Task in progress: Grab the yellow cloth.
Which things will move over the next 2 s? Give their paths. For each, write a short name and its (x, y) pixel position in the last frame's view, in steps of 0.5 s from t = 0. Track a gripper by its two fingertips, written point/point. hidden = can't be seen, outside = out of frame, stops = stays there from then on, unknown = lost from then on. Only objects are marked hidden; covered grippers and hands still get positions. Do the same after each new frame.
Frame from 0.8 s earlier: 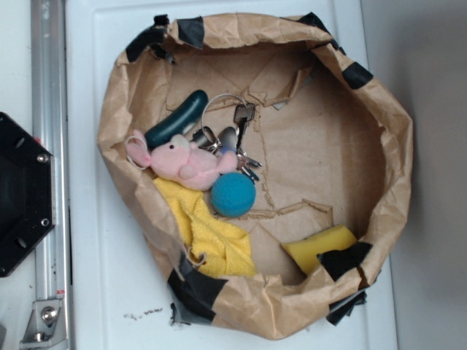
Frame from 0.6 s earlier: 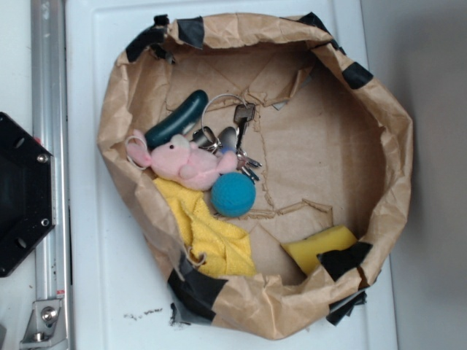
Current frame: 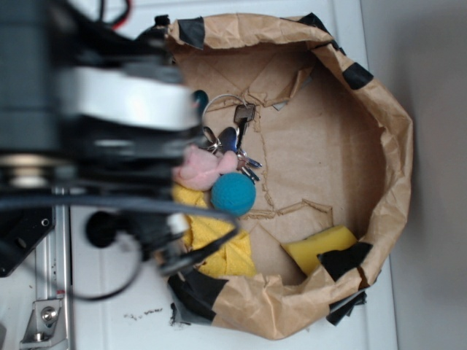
black robot gripper: (191, 142)/(142, 174) (274, 160)/(214, 174) (256, 185)/(203, 189) (238, 210)/(193, 205) (220, 235)/(182, 220)

